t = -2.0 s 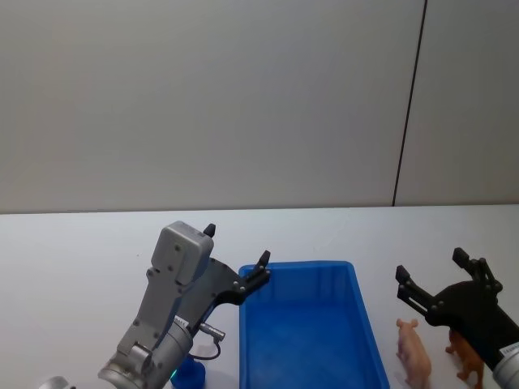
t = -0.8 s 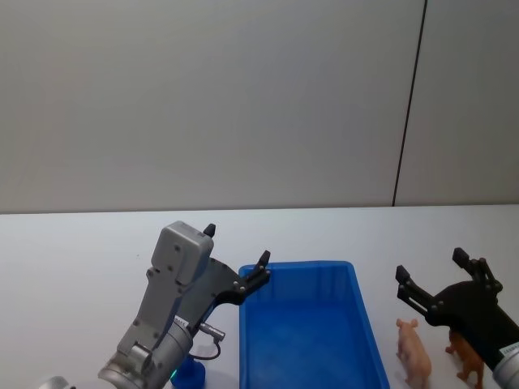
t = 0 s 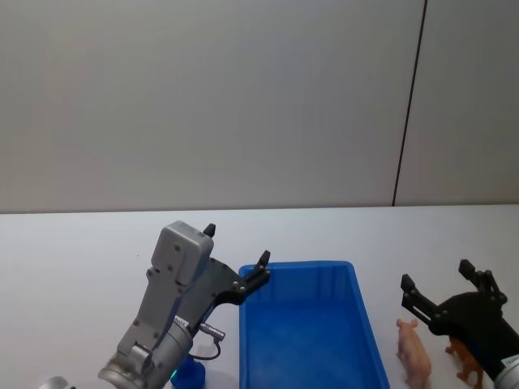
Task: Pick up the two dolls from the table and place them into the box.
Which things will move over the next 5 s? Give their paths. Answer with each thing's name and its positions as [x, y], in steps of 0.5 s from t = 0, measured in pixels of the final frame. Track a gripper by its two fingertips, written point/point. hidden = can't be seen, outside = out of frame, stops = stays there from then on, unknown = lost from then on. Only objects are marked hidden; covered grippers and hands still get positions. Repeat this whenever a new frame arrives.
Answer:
brown toy lion: [465, 348] [465, 348] [465, 348] [465, 348] [465, 348] [466, 347] [465, 337] [442, 304] [393, 282] [345, 326] [330, 360]
robot's right gripper: [405, 282]/[460, 266] [427, 277]/[484, 266] [446, 295]/[503, 286] [453, 324]/[508, 317] [450, 347]/[503, 341] [457, 364]/[490, 360] [465, 356]/[480, 354] [445, 322]/[461, 318] [398, 301]/[412, 295] [337, 300]/[358, 287] [330, 302]/[371, 280]

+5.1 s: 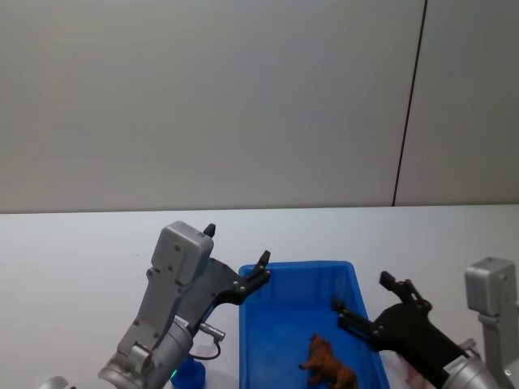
brown toy lion: [328, 366] [328, 366] [328, 366] [328, 366] [328, 366] [328, 366] [328, 366] [328, 366] [327, 367] [323, 370] [320, 372]
pink toy pig: [414, 353] [414, 353] [414, 353] [414, 353] [413, 353] [409, 344] [393, 318] [351, 326] [333, 327] [332, 324] [331, 321]
robot's right gripper: [334, 302]/[380, 279] [375, 303]/[425, 286] [397, 327]/[448, 314] [403, 351]/[454, 341] [398, 359]/[437, 350] [402, 355]/[420, 351] [391, 320]/[409, 314] [354, 291]/[372, 283] [319, 289]/[354, 269] [346, 284]/[394, 263] [395, 283]/[448, 269]

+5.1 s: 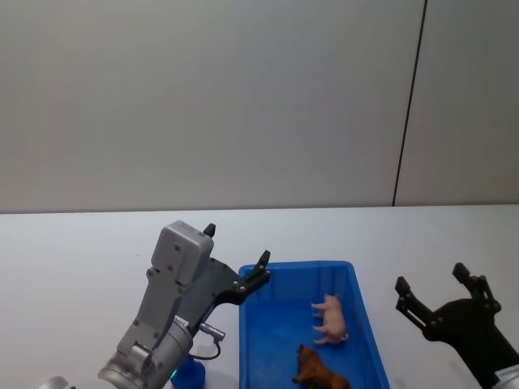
blue rubber duck: [188, 373] [188, 373] [188, 373] [188, 373] [188, 373] [188, 373] [188, 373] [190, 370] [197, 348] [206, 307] [243, 286]
robot's left gripper: [210, 226]/[263, 252] [198, 233]/[250, 258] [172, 257]/[223, 279] [157, 284]/[208, 303] [151, 308]/[201, 326] [151, 325]/[200, 343] [162, 340]/[201, 354] [179, 353]/[196, 359] [184, 330]/[196, 335] [196, 289]/[205, 292] [231, 263]/[237, 267]
robot's right gripper: [401, 283]/[455, 269] [417, 285]/[473, 273] [421, 285]/[478, 274] stops

